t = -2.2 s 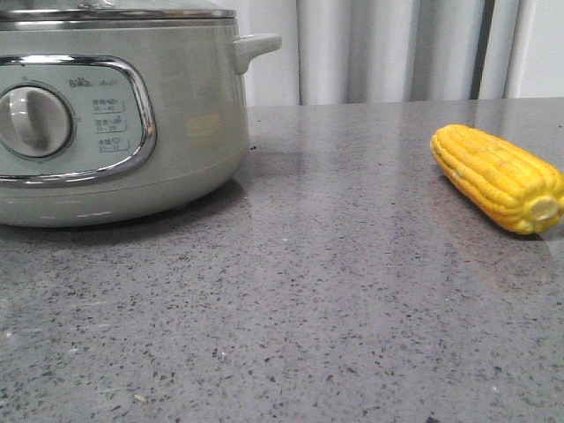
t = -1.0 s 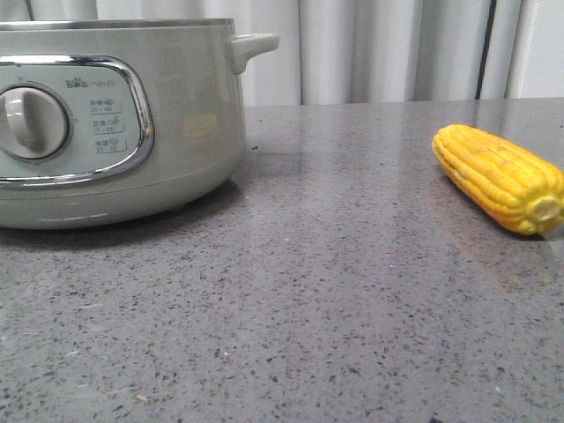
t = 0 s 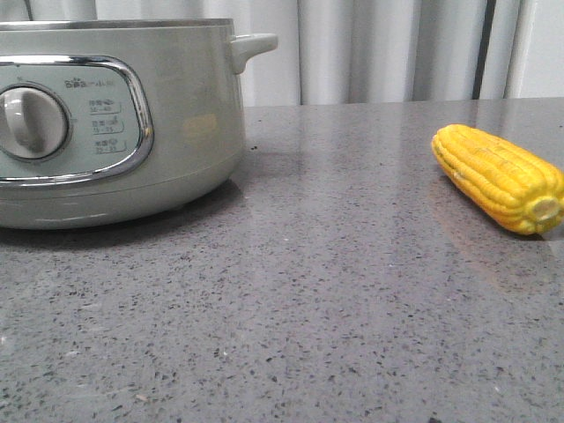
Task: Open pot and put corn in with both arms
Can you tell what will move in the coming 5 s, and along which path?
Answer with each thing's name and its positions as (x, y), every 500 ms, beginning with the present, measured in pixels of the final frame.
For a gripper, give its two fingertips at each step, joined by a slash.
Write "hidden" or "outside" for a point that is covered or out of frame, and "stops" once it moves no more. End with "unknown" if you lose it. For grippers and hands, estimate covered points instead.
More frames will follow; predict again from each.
yellow corn cob: (500, 179) (500, 179) (500, 179) (500, 179) (493, 158) (482, 127) (109, 2) (103, 13) hidden hidden hidden
right black gripper: outside outside outside outside (462, 145)/(538, 141) (463, 124)/(522, 118) outside (70, 37)/(129, 37) outside outside outside

